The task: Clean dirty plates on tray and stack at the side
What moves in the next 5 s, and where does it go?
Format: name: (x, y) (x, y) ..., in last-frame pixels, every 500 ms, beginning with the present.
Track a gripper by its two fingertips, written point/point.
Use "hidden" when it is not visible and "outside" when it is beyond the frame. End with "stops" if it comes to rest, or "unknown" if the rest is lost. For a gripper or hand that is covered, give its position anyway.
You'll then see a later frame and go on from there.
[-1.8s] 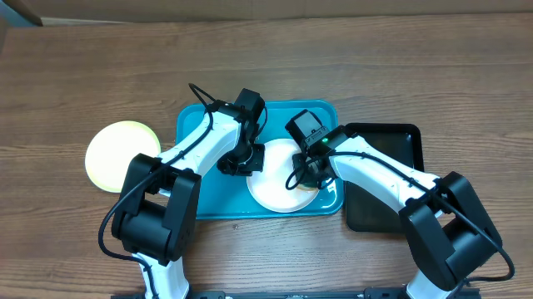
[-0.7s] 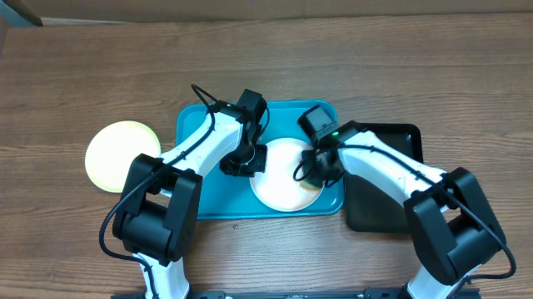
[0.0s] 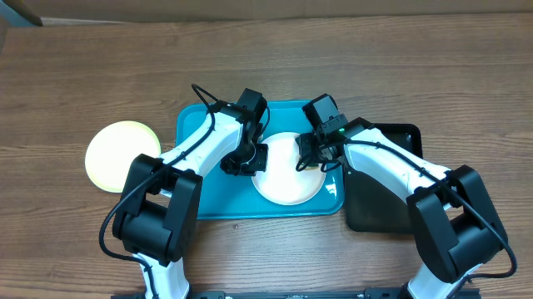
white plate: (289, 169) (288, 170) (283, 172) (282, 177) (282, 177) (282, 177) (276, 173) (256, 154) (236, 139) (227, 138) (221, 126)
green and yellow sponge: (311, 155) (309, 152) (299, 157) (296, 175) (314, 162) (295, 173) (297, 177) (356, 151) (377, 163) (372, 180) (374, 163)
robot's left gripper: (251, 175)/(252, 175) (251, 175)/(251, 175) (246, 176)/(246, 176) (246, 175)/(246, 175) (246, 175)/(246, 175) (246, 175)/(247, 175) (241, 176)/(241, 176) (222, 154)/(222, 154) (199, 138)/(199, 138) (190, 143)/(190, 143) (178, 127)/(178, 127)
robot's right gripper: (314, 152)/(314, 152) (315, 150)/(315, 150) (301, 156)/(301, 156) (299, 185)/(299, 185) (321, 156)/(321, 156) (300, 170)/(300, 170) (297, 183)/(297, 183) (363, 141)/(363, 141) (381, 166)/(381, 166) (377, 187)/(377, 187) (380, 162)/(380, 162)

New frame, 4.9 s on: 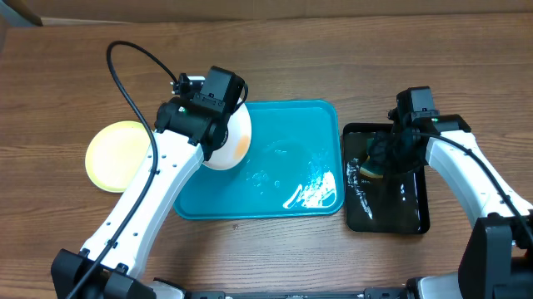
white plate: (223, 131) (214, 107) (212, 98) (213, 99) (206, 114) (197, 134) (165, 137) (99, 135) (112, 146) (122, 155) (122, 155)
green and yellow sponge: (374, 161) (373, 171) (372, 173) (373, 170) stops
robot's left gripper: (183, 129)/(183, 129) (182, 114)/(182, 114) (187, 106)/(187, 106) (188, 107)/(188, 107) (189, 111)/(190, 111) (162, 129)/(162, 129) (123, 152)/(123, 152) (68, 162)/(68, 162) (76, 173)/(79, 169) (81, 174)/(95, 157) (149, 161)/(184, 143)
robot's right gripper: (379, 161)/(379, 161) (375, 174)/(378, 175) (375, 174)/(378, 174) (376, 165)/(384, 165) (379, 165)/(391, 166) (381, 157)/(396, 158) (382, 159)/(397, 160) (382, 159)/(397, 160) (382, 159)/(397, 160) (379, 159)/(397, 161) (353, 146)/(390, 147)

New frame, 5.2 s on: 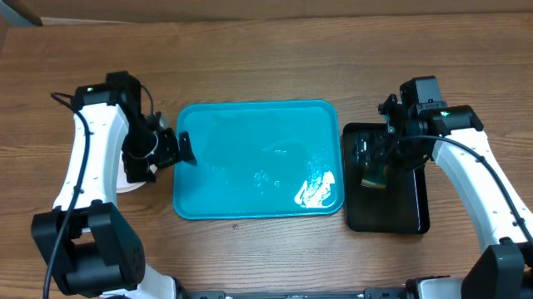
robot's left gripper: (156, 180)/(195, 164) (155, 183)/(196, 171) (141, 186)/(188, 182) (139, 189)/(187, 185) (139, 189)/(187, 185) (139, 189)/(187, 185) (139, 189)/(187, 185) (139, 189)/(187, 185) (139, 189)/(187, 185) (139, 189)/(187, 185) (139, 198)/(187, 195)
robot's right gripper: (354, 158)/(392, 160) (368, 154)/(410, 157) (393, 177)/(439, 179) (394, 178)/(441, 182) (395, 180)/(442, 183) (402, 173)/(448, 171) (400, 162)/(445, 160) (392, 168)/(434, 168) stops

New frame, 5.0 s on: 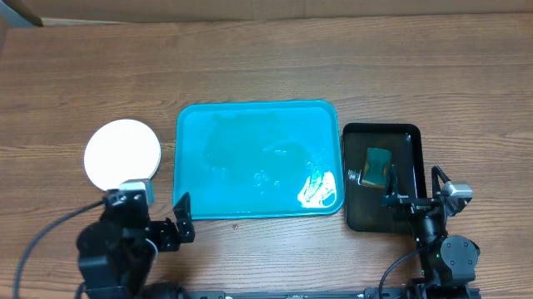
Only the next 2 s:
robot's left gripper: (139, 198)/(187, 195) (158, 184)/(201, 186) (157, 172)/(200, 174) stops

